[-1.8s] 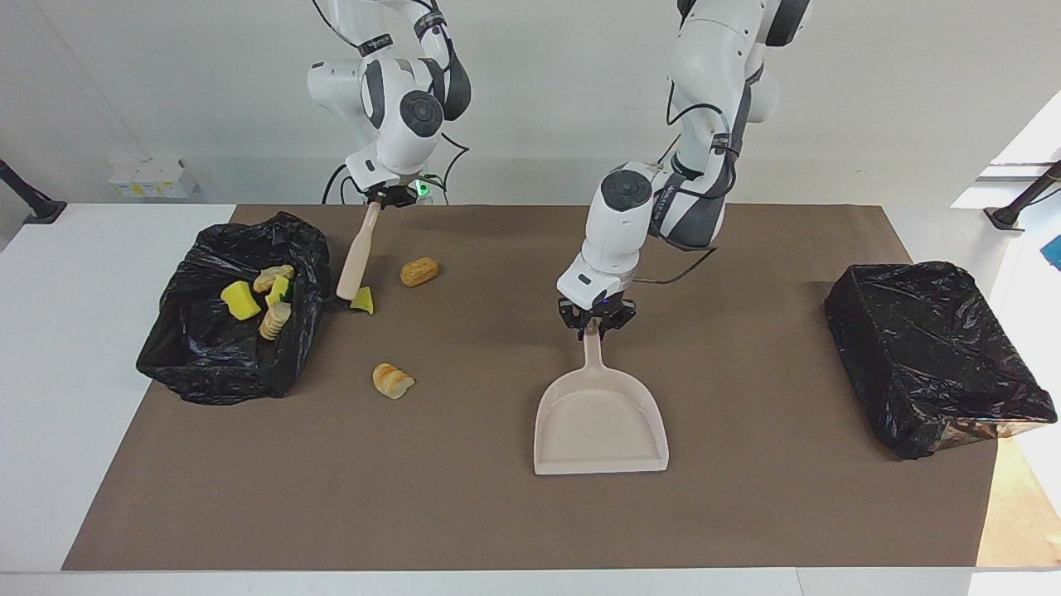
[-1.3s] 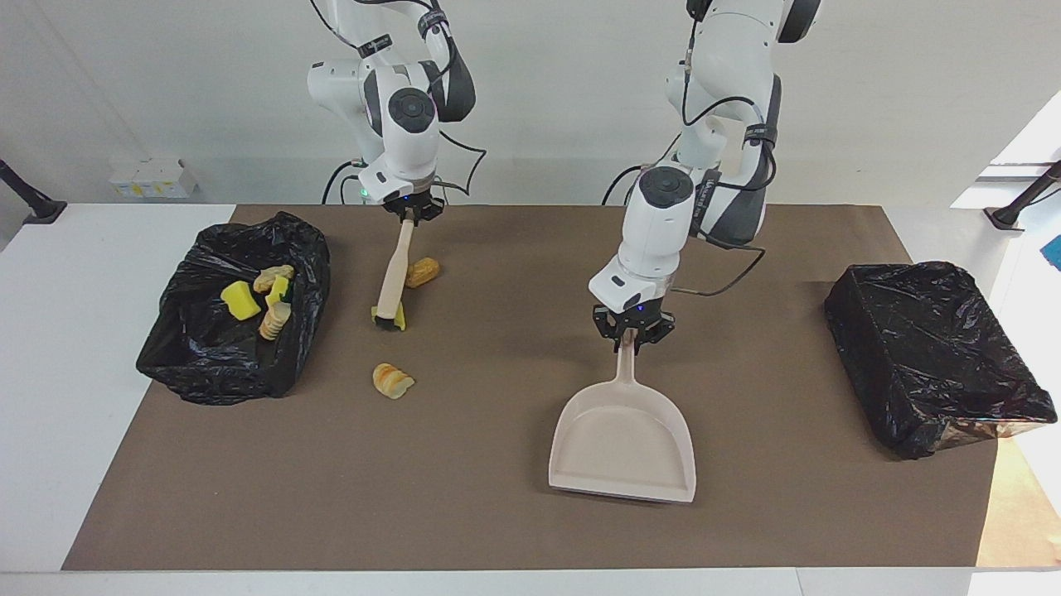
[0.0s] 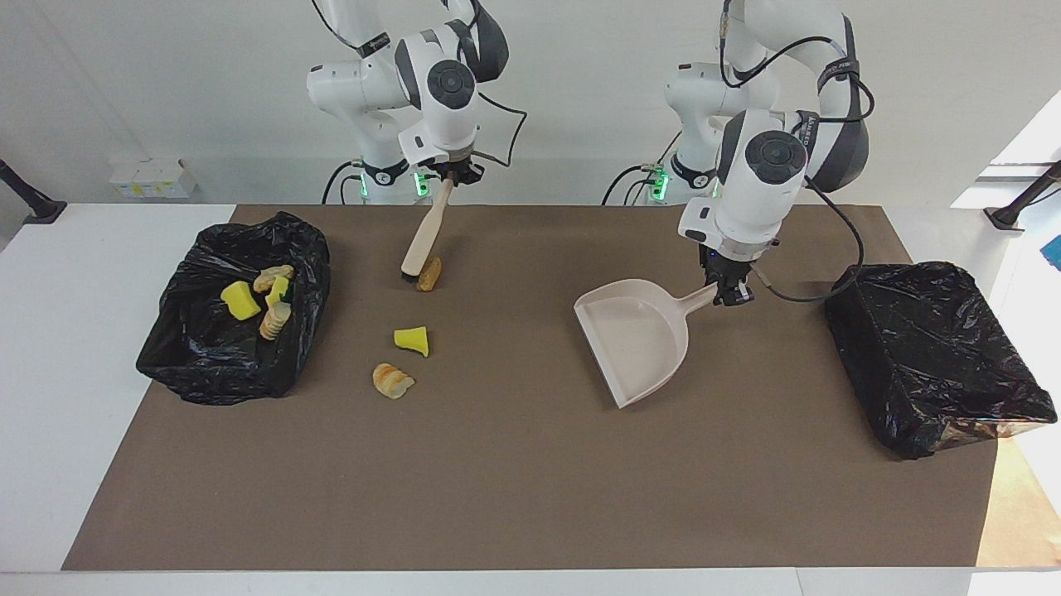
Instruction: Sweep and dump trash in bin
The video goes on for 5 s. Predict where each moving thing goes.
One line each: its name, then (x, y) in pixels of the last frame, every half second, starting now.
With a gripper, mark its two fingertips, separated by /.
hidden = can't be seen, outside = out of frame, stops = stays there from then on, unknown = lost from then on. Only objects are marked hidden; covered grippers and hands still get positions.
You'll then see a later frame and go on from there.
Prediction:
beige hand brush: (426, 230) (443, 251) (458, 270) (423, 232) (415, 244) (459, 272) (435, 294) (372, 320) (339, 351) (376, 343) (454, 316)
beige dustpan: (638, 336) (609, 323) (582, 311) (578, 310) (565, 303) (565, 303) (563, 303) (558, 301) (554, 301) stops
yellow sponge piece: (413, 339) (413, 339) (413, 339) (413, 339) (413, 339) (413, 339) (413, 339) (413, 339) (413, 339) (420, 337) (479, 318)
brown bread nugget: (428, 273) (428, 273) (428, 273) (428, 273) (432, 275) (476, 290) (492, 296) stops
striped croissant piece: (393, 381) (393, 381) (393, 381) (393, 381) (393, 381) (393, 381) (393, 381) (393, 381) (393, 381) (412, 375) (483, 351)
robot's left gripper: (710, 289)/(718, 302) (673, 282)/(678, 295) (653, 283)/(657, 295) (651, 283)/(654, 295) (636, 280)/(639, 292) (635, 280)/(638, 292) (635, 279)/(638, 291) (629, 277)/(632, 289) (623, 275)/(628, 287) (614, 267)/(619, 278) (614, 267)/(619, 278)
robot's right gripper: (445, 179)/(456, 184) (456, 207)/(466, 210) (475, 217)/(487, 220) (443, 175)/(454, 179) (434, 196)/(444, 200) (474, 223)/(485, 225) (445, 230)/(457, 230) (354, 264)/(367, 261) (317, 297)/(331, 294) (351, 290)/(363, 286) (432, 262)/(444, 259)

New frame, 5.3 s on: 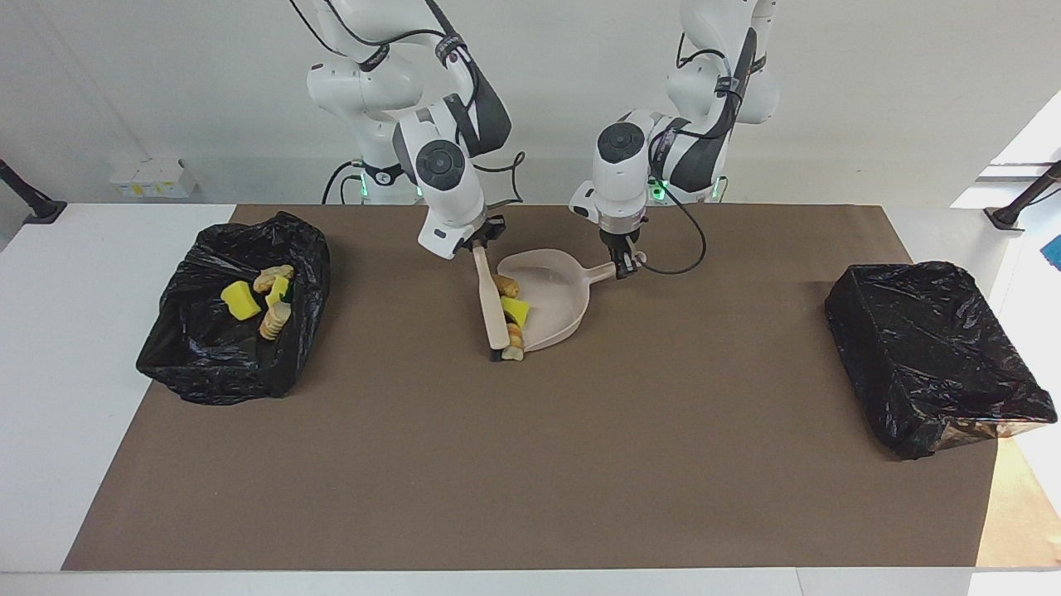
beige hand brush: (491, 301) (522, 287) (486, 285) (445, 284) (414, 283) (486, 277) (512, 270) (493, 267) (524, 249) (551, 234) (555, 235)
beige dustpan: (547, 298) (555, 304) (553, 300) (551, 296) (549, 291) (550, 291) (562, 308) (595, 325) (694, 309) (795, 292) (891, 286)
yellow sponge piece: (516, 310) (550, 302) (553, 294) (553, 287) (554, 280) (557, 279) (572, 295) (608, 308) (707, 293) (808, 277) (902, 269)
brown bread nugget: (504, 286) (501, 285) (492, 289) (483, 293) (474, 296) (511, 292) (554, 304) (590, 318) (688, 303) (788, 287) (883, 281)
striped croissant piece: (512, 343) (559, 333) (561, 326) (561, 319) (560, 313) (560, 312) (570, 331) (605, 350) (706, 338) (808, 325) (907, 316)
robot's left gripper: (615, 267)/(620, 278) (619, 274)/(625, 285) (630, 289)/(636, 300) (623, 279)/(627, 290) (618, 264)/(622, 275) (616, 260)/(621, 271) (630, 284)/(634, 295) (665, 304)/(669, 316) (754, 294)/(760, 308) (891, 273)/(900, 287) (988, 261)/(998, 274)
robot's right gripper: (471, 248)/(483, 246) (501, 235)/(512, 232) (502, 215)/(514, 211) (424, 229)/(436, 228) (406, 229)/(418, 228) (480, 227)/(491, 224) (501, 222)/(513, 219) (475, 213)/(487, 210) (508, 190)/(520, 189) (545, 193)/(556, 192) (547, 194)/(557, 193)

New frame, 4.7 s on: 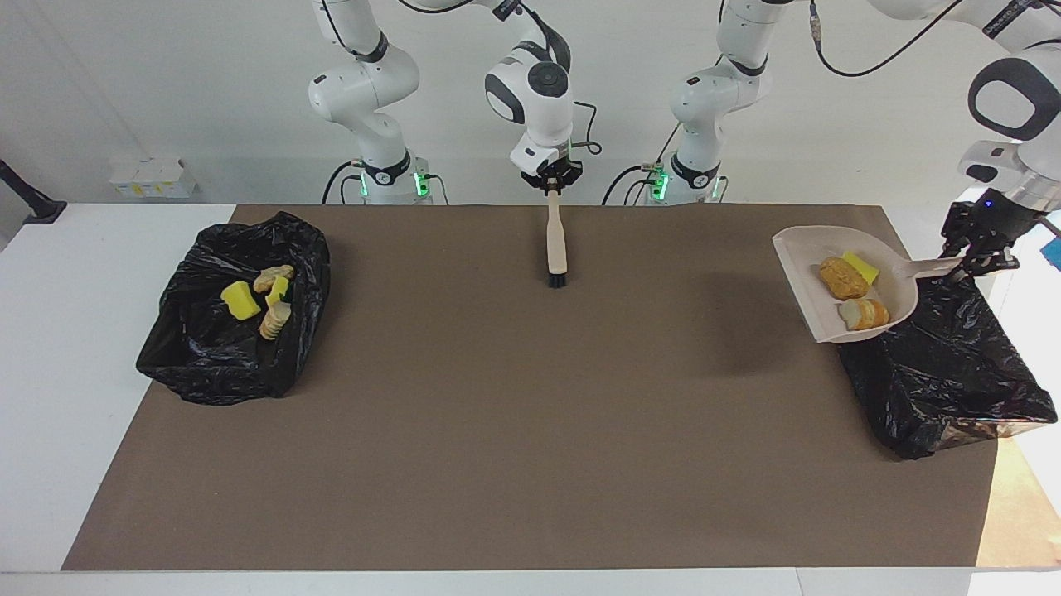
beige dustpan: (849, 283) (929, 289) (1006, 303) (1028, 312) (1050, 313) (1022, 318) (936, 329) (861, 377) (751, 410) (648, 406) (588, 391)
yellow sponge piece: (860, 268) (939, 271) (1009, 285) (945, 317) (952, 320) (952, 320) hidden hidden (952, 320) stops
brown bread nugget: (842, 278) (920, 285) (980, 301) (924, 329) (922, 329) (922, 329) hidden hidden (922, 329) stops
striped croissant piece: (862, 313) (949, 319) (1028, 332) (948, 373) (933, 381) (933, 381) (933, 381) hidden (933, 381) stops
robot's left gripper: (944, 264)/(953, 278) (1037, 255)/(1048, 268) outside outside outside outside (1054, 277)/outside (946, 314)/(961, 328) (788, 338)/(804, 346) (640, 316)/(656, 319) (557, 313)/(572, 313)
robot's right gripper: (547, 194)/(558, 193) (545, 198)/(556, 197) (518, 203)/(557, 205) (466, 198)/(510, 204) (397, 197)/(446, 201) (389, 196)/(440, 200) (386, 197)/(437, 200) (372, 200)/(424, 204) (338, 198)/(395, 204) (306, 199)/(364, 206) (275, 190)/(334, 195)

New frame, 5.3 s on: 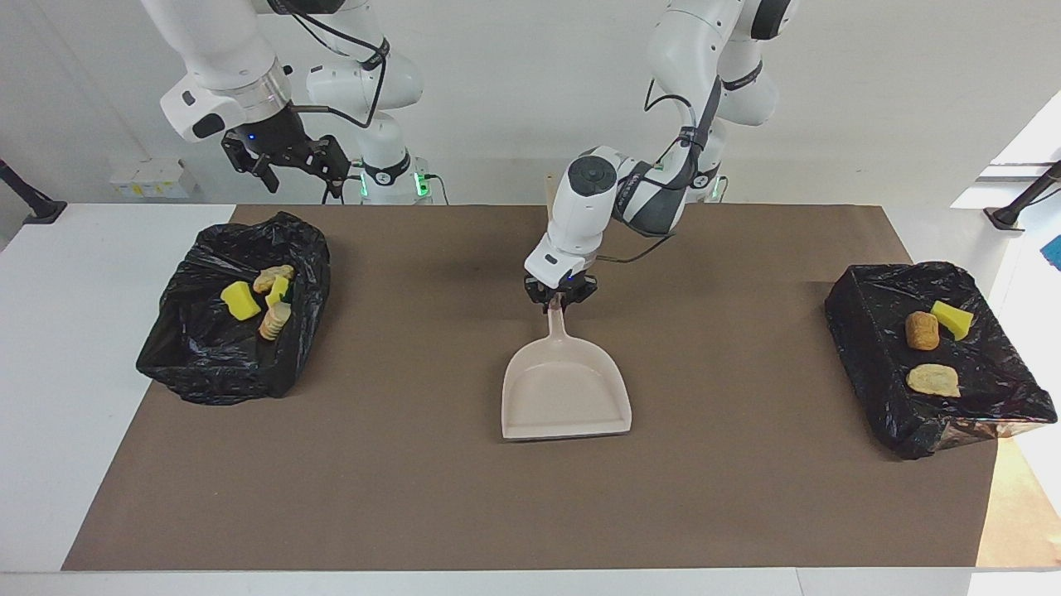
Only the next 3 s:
robot's left gripper: (544, 312)/(559, 312) (561, 314)/(605, 311) (646, 335)/(690, 327) (719, 346)/(765, 342) (795, 332)/(846, 336) (830, 285)/(887, 290) (783, 235)/(840, 243)

